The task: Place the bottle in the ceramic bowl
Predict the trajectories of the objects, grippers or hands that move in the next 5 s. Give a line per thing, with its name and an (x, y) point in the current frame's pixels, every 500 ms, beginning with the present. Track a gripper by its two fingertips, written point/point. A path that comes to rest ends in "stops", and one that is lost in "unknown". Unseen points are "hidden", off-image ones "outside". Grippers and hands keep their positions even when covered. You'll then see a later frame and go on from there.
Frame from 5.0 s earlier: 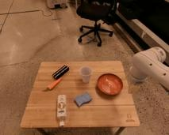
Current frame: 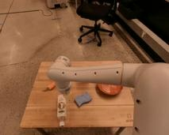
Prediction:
clear plastic bottle with white label: (62, 110) (62, 109) (61, 108) (61, 107) (61, 106) (61, 106) (61, 105) (60, 104) (60, 103) (60, 102) (60, 102)
robot's right gripper: (69, 104)/(60, 93) (68, 105)/(59, 94) (67, 106)/(57, 95) (66, 106)/(57, 96) (66, 106)/(56, 97) (66, 106)/(56, 97) (66, 105)/(56, 96) (66, 105)/(57, 96) (67, 104)/(57, 95) (66, 100)/(61, 94) (68, 91)/(65, 88)

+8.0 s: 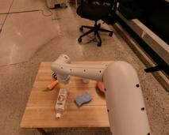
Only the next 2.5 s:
clear plastic bottle with white label: (61, 102) (61, 102) (60, 104) (61, 108) stops
robot's right gripper: (69, 91)/(59, 84) (67, 90)/(60, 85) (67, 92)/(58, 86) (69, 95)/(56, 87) (72, 97)/(59, 88) (76, 99)/(65, 89)

